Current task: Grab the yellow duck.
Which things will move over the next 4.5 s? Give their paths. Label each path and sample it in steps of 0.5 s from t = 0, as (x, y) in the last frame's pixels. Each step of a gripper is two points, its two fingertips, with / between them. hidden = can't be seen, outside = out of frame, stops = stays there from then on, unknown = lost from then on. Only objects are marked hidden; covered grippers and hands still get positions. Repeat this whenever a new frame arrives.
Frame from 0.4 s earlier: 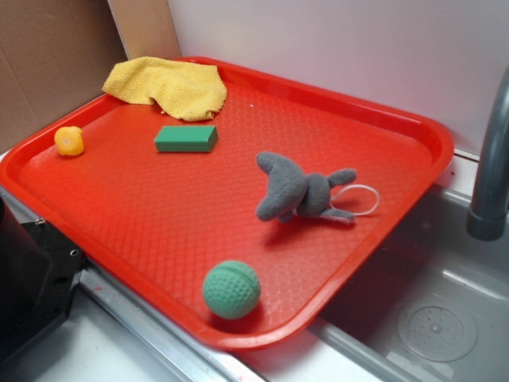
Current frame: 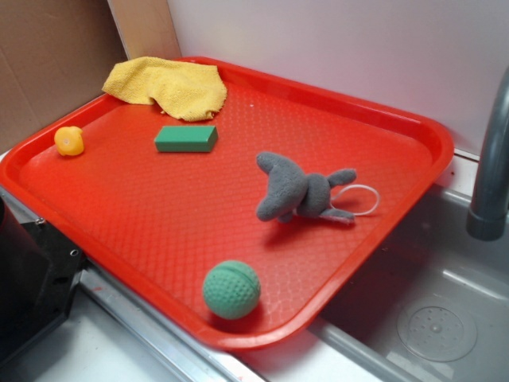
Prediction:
yellow rubber duck: (69, 141) (69, 141) (69, 141) (69, 141) (69, 141) (69, 141) (68, 142) (67, 138) (78, 106) (89, 74)
robot's right gripper: outside outside (6, 22)/(76, 2) (23, 77)/(87, 52) (33, 114)/(89, 88) (37, 134)/(87, 109) (42, 151)/(86, 128) (49, 152)/(80, 136) (53, 126)/(87, 114) (80, 87)/(119, 82)

